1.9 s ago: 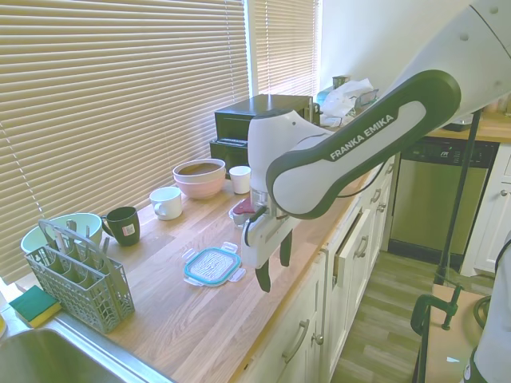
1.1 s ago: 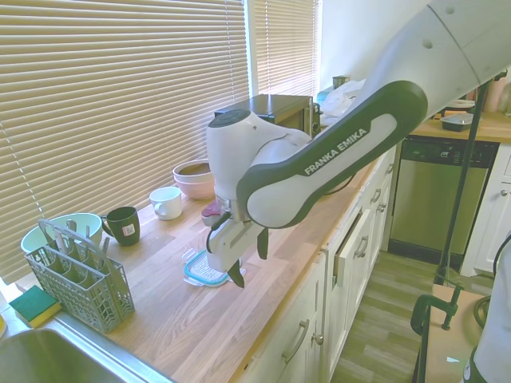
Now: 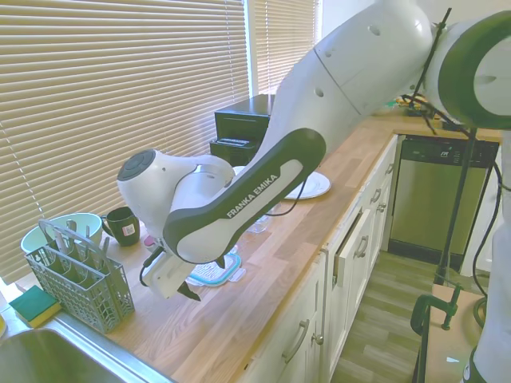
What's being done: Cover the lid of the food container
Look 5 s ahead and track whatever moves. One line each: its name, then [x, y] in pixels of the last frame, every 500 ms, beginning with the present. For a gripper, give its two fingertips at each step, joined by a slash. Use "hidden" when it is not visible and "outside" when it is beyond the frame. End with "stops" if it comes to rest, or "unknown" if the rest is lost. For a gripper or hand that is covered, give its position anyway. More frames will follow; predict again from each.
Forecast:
clear lid with blue rim: [212, 266] [212, 266] [212, 266] [213, 265] [214, 264] [219, 261] [224, 257] [227, 256] [226, 256] [225, 254] [223, 250]
robot gripper: [200, 301]/[224, 268] [197, 292]/[221, 262] [198, 290]/[220, 259] [199, 288]/[218, 257] [199, 286]/[218, 255] [205, 281]/[219, 257] [212, 275]/[219, 264] [214, 272]/[217, 268] [212, 271]/[216, 267] [210, 264]/[214, 260] [211, 248]/[215, 244]

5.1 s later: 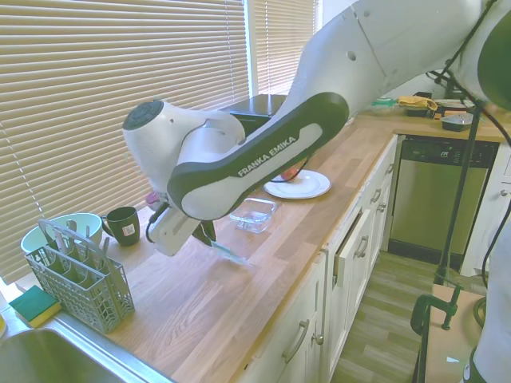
clear lid with blue rim: [223, 250] [212, 251] [213, 240] [221, 227] [232, 217] [244, 208] [249, 202] [246, 195] stops
robot gripper: [212, 246]/[216, 242] [210, 232]/[214, 228] [211, 219]/[215, 215] [218, 206]/[222, 203] [229, 197]/[234, 194] [242, 187]/[246, 185] [248, 182]/[252, 180] [246, 174]/[250, 171] [241, 177]/[245, 174] [240, 178]/[244, 175] [243, 173]/[247, 171]

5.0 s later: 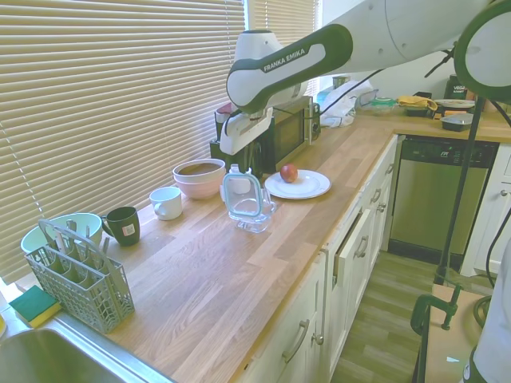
clear lid with blue rim: [243, 195] [249, 195] [255, 199] [253, 202] [249, 205] [245, 211] [239, 213] [234, 212] [231, 212] stops
clear glass food container: [253, 215] [253, 215] [253, 215] [252, 215] [249, 216] [245, 218] [240, 220] [235, 221] [231, 220] stops
robot gripper: [243, 173]/[247, 171] [252, 173]/[257, 171] [264, 178]/[268, 176] [264, 184]/[268, 182] [259, 191]/[263, 189] [257, 200]/[261, 199] [254, 203]/[258, 202] [251, 205]/[256, 204] [250, 206]/[256, 205] [247, 201]/[258, 198] [245, 184]/[262, 180]

